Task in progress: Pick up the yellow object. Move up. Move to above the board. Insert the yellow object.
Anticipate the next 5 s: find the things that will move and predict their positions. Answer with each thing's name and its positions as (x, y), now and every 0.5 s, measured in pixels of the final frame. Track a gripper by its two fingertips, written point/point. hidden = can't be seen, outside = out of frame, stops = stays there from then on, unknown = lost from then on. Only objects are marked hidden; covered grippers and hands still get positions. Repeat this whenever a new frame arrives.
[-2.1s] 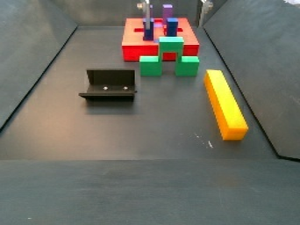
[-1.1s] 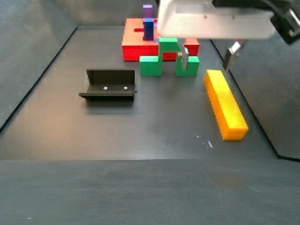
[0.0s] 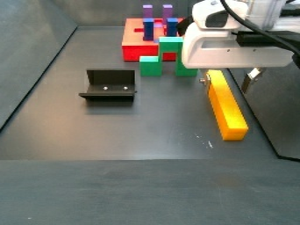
yellow rectangular bar: (225, 103) (225, 103) (225, 103) (225, 103) (224, 102) (223, 101) (224, 95) (230, 77) (260, 28) hidden hidden
gripper: (204, 91)/(241, 90) (208, 96)/(244, 96) (207, 101)/(242, 100) (212, 100)/(234, 100) (214, 101)/(230, 101) (211, 99)/(227, 99) (208, 98)/(224, 97) (213, 81)/(230, 81) (233, 20)/(254, 20) outside outside

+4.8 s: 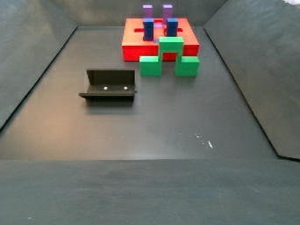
yellow rectangular bar: hidden hidden hidden hidden hidden (159, 3) (160, 9) (161, 11) (162, 12) (161, 14) (161, 17)
gripper: outside outside outside outside outside outside (151, 6)/(163, 6) (153, 8)/(164, 8) (153, 9)/(165, 9) (151, 11)/(162, 11) (152, 15)/(164, 15)

